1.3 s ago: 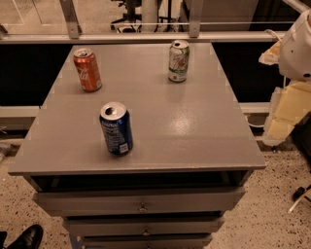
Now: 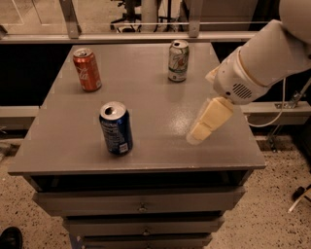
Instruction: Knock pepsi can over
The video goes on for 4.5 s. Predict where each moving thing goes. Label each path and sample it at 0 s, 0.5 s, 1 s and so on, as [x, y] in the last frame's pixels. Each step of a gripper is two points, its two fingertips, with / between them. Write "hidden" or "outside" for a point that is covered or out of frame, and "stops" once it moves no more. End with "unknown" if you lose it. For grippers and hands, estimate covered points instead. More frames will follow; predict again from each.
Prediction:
blue pepsi can: [117, 129] [117, 129] [117, 129] [116, 129] [115, 121] [120, 114] [128, 104] [136, 98] stops
robot gripper: [193, 142]/[190, 137] [159, 135]/[157, 131] [127, 136]/[126, 131] [115, 136]/[115, 131] [108, 122]/[108, 117] [105, 103]/[105, 99] [106, 97]/[106, 93] [114, 99]/[114, 95] [147, 101]/[146, 97] [174, 102]/[173, 98]

